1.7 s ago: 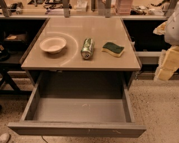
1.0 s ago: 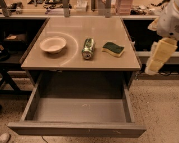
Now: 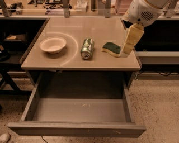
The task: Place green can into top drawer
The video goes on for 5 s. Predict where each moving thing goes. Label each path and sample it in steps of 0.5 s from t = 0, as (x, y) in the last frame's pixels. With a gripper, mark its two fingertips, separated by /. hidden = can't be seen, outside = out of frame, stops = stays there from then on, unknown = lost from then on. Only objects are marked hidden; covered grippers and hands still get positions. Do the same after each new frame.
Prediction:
robot gripper with yellow fingers: (123, 56)/(123, 19) (120, 55)/(122, 19) (116, 54)/(118, 18) (111, 51)/(113, 17) (106, 48)/(108, 15) (98, 47)/(99, 14) (91, 46)/(89, 13) (90, 48)/(89, 17) (90, 50)/(90, 20) (90, 52)/(90, 24) (90, 54)/(89, 27)

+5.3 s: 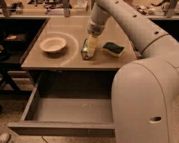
green can: (88, 49) (88, 49) (88, 49) (88, 48) (88, 48) (88, 48) (90, 46) (91, 52) (91, 55) (88, 66) (84, 78)
robot gripper with yellow fingers: (90, 56)/(89, 28) (89, 56)/(88, 32) (88, 57)/(87, 35) (88, 57)/(88, 37) (88, 57)/(88, 38) (88, 56)/(88, 36) (91, 56)/(89, 33) (93, 62)/(91, 38) (92, 66)/(90, 41) (89, 78)/(89, 51) (84, 90)/(86, 63)

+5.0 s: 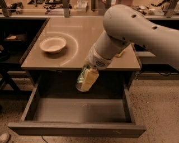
green can: (84, 78) (83, 86) (84, 90) (83, 94) (82, 98) (81, 101) (79, 101) (78, 101) (80, 101) stops
robot gripper with yellow fingers: (84, 90)/(86, 63) (83, 99)/(85, 71) (83, 103)/(86, 76) (82, 106)/(86, 80) (81, 110)/(85, 85) (80, 112)/(84, 88) (77, 113)/(82, 88) (76, 113)/(81, 88) (78, 113)/(83, 89) stops

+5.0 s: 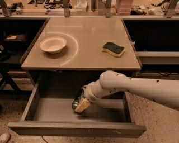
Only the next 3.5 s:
green can: (79, 100) (79, 100) (81, 102) (82, 104) stops
robot gripper with yellow fingers: (77, 111)/(83, 88) (77, 111)/(83, 88) (78, 113)/(84, 86) (79, 115)/(87, 83) (83, 115)/(93, 81) (86, 115)/(99, 79) (88, 114)/(105, 75) (88, 115)/(104, 75)

